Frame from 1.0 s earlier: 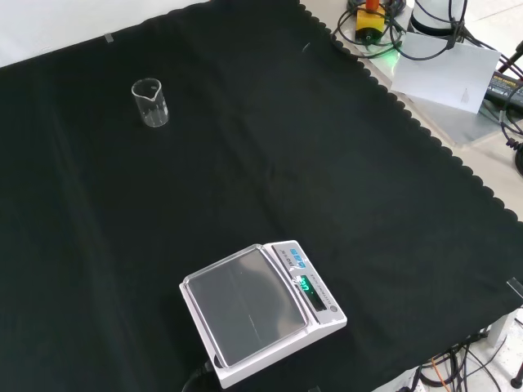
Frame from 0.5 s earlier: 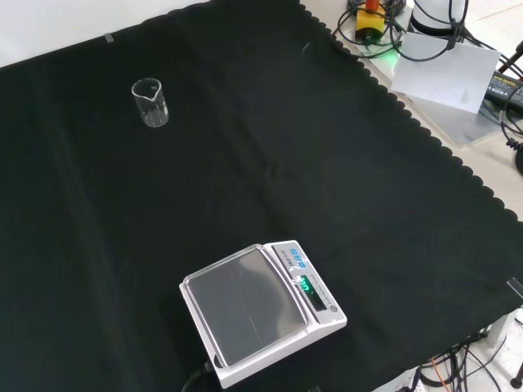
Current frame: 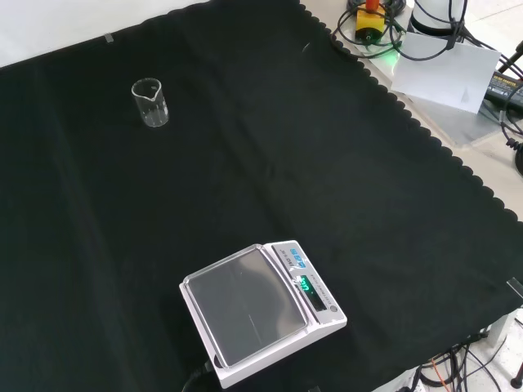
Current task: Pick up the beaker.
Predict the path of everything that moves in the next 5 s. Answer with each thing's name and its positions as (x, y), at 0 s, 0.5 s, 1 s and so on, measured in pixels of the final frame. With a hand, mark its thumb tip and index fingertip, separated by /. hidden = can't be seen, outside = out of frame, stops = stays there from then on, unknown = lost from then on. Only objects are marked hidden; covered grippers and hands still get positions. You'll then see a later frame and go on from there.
five-fingered robot hand: outside outside outside (212, 41)/(141, 7) (193, 56)/(124, 24) (175, 75)/(110, 45) (162, 95)/(101, 68) (163, 109)/(103, 84) (168, 114)/(111, 97) (170, 113)/(132, 103) (168, 115)/(132, 105)

